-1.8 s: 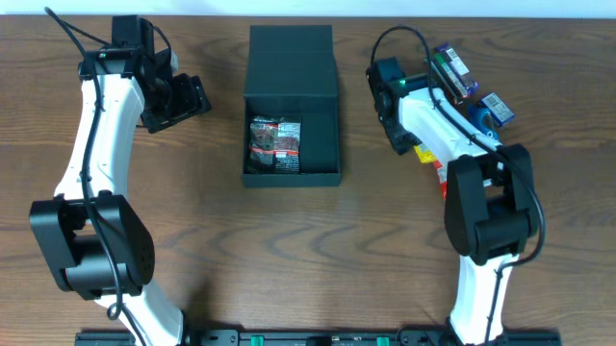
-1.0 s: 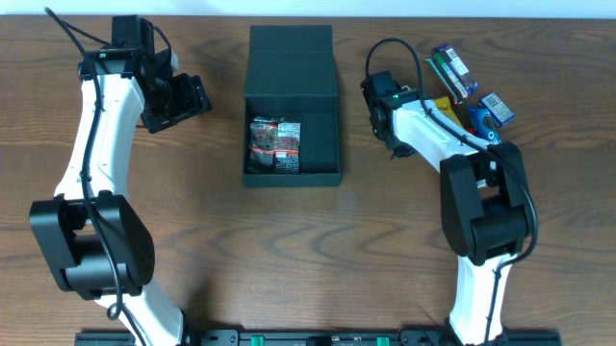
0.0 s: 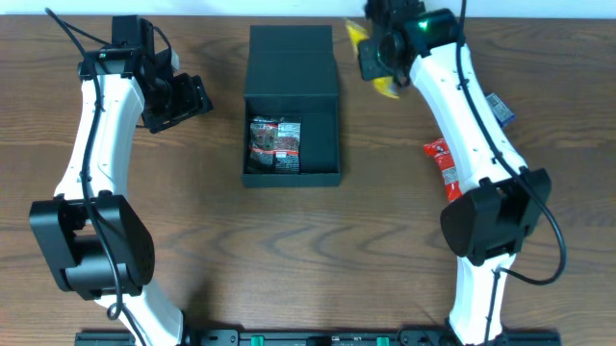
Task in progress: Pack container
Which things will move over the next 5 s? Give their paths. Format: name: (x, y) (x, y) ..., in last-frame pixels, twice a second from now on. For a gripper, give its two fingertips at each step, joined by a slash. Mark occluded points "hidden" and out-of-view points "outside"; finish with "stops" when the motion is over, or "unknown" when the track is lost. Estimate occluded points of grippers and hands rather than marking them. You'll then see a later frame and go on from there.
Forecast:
black box with open lid: (292, 107) (292, 107) (292, 107) (292, 107) (292, 107) (321, 105) (319, 105) (318, 105) (315, 105) (308, 107) (308, 107)
black and red candy bag: (274, 145) (274, 145) (274, 145) (274, 145) (274, 145) (308, 144) (306, 144) (304, 144) (300, 144) (292, 145) (292, 145)
yellow candy bag: (373, 60) (342, 76) (311, 93) (279, 110) (273, 130) (318, 137) (315, 137) (312, 137) (308, 137) (295, 139) (295, 139)
robot's left gripper: (178, 119)/(210, 106) (178, 119)/(210, 106) (174, 119)/(205, 105) (173, 119)/(205, 106) (173, 119)/(205, 106) (173, 119)/(205, 106) (173, 120)/(205, 107) (197, 145)/(230, 134) (215, 138)/(250, 131) (226, 136)/(237, 134) (241, 148)/(242, 148)
robot's right gripper: (376, 60)/(376, 60) (317, 48)/(317, 48) (292, 86)/(292, 86) (289, 112)/(289, 112) (280, 133)/(286, 139) (315, 101)/(350, 123) (351, 127)/(351, 127) (347, 136)/(347, 136) (314, 138)/(314, 138) (307, 144)/(307, 144) (321, 143)/(321, 143)

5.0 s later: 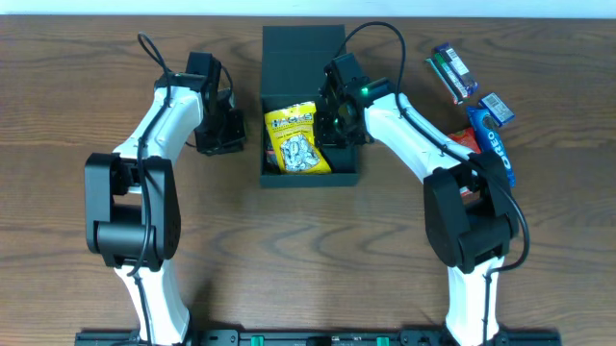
blue Oreo pack: (491, 145) (491, 145) (491, 145) (491, 145) (491, 145) (491, 145) (491, 145) (491, 145) (491, 145) (491, 145) (484, 132)
robot's left gripper: (241, 148)/(242, 148) (256, 141)/(257, 141) stops
robot's right gripper: (321, 143)/(321, 143) (307, 147)/(307, 147) (294, 150)/(294, 150) (328, 140)/(328, 140) (308, 151)/(308, 151) (317, 136)/(317, 136) (505, 117)/(505, 117) (476, 204)/(481, 207) (473, 175)/(495, 199) (468, 166)/(485, 190) (477, 158)/(479, 161)

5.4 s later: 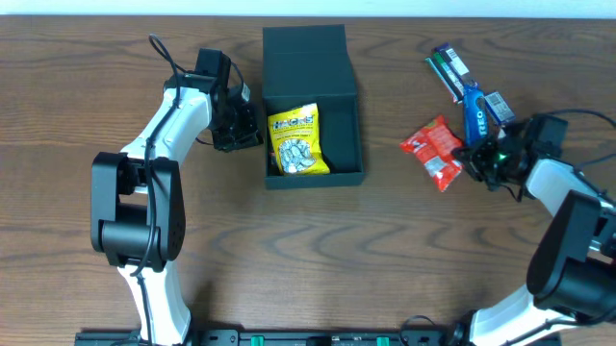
red candy bag: (436, 153) (404, 87) (365, 83) (325, 94) (305, 106) (299, 119) (293, 131) stops
blue Oreo pack: (475, 122) (419, 152) (403, 162) (396, 168) stops
robot's left gripper: (261, 141)/(262, 141) (255, 139)/(255, 139) (251, 140)/(251, 140) (251, 140)/(251, 140) (244, 139)/(245, 138) stops
robot's right gripper: (456, 153)/(457, 155) (429, 71)/(431, 72) (394, 81)/(397, 82) (344, 87)/(344, 90) (319, 124)/(319, 127) (315, 127)/(316, 134) (295, 98)/(309, 131) (309, 105)/(316, 107) (366, 105)/(399, 110) (382, 111)/(420, 119) (394, 144)/(427, 164)

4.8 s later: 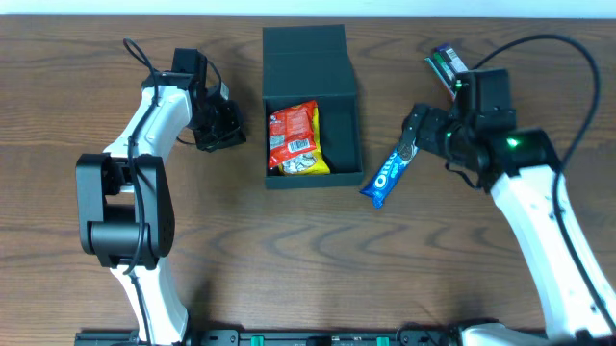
blue Oreo pack: (393, 170) (393, 170) (393, 170) (389, 152) (382, 117) (368, 116) (351, 127) (335, 137) stops
robot's right gripper: (405, 122)/(448, 138) (384, 157)/(414, 179) (381, 160)/(406, 179) (386, 166)/(399, 175) (386, 122)/(402, 129) (324, 120)/(341, 120) (322, 134)/(339, 134) (322, 147)/(338, 146) (310, 141)/(351, 140) (339, 124)/(340, 124) (348, 149)/(348, 149)

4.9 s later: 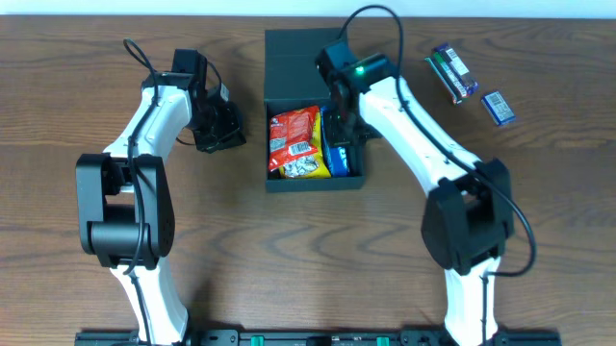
green snack bar: (447, 79) (447, 79) (447, 79) (447, 79) (447, 79) (447, 79) hidden (447, 79) (447, 79) (447, 79) (430, 81)
purple snack bar: (457, 68) (457, 68) (457, 68) (457, 68) (457, 68) (457, 68) hidden (457, 68) (457, 68) (457, 70) (445, 77)
robot's left gripper: (243, 141)/(244, 141) (243, 141)/(244, 141) (243, 141)/(244, 141) (257, 143)/(257, 142) (260, 144)/(260, 143) (262, 144)/(263, 144) stops
robot's right gripper: (347, 145)/(347, 145) (352, 157)/(352, 157) (335, 164)/(335, 164) (335, 164)/(335, 164) (335, 162)/(335, 162) (342, 117)/(342, 117) (430, 58)/(466, 51) (444, 22)/(488, 22) (459, 20)/(492, 36) (447, 40)/(470, 58) (432, 51)/(452, 66)

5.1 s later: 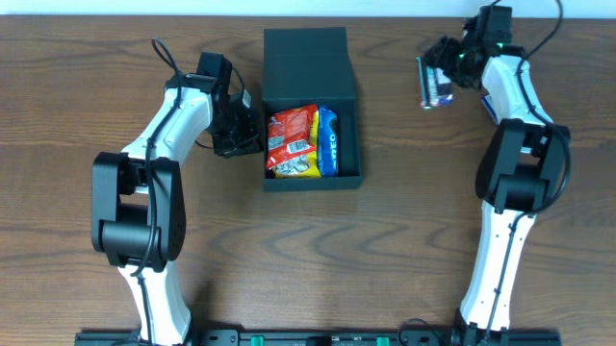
green snack bar: (426, 82) (388, 86) (377, 90) (378, 91) stops
purple snack bar: (442, 79) (403, 86) (392, 90) (397, 91) stops
robot's right gripper: (425, 58)/(446, 72) (381, 81)/(415, 84) (372, 90)/(402, 89) (379, 84)/(404, 84) (379, 63)/(407, 63) (371, 80)/(397, 79) (367, 86)/(391, 85) (369, 88)/(381, 87) (370, 88)/(380, 87) (378, 70)/(388, 70) (357, 92)/(368, 91)

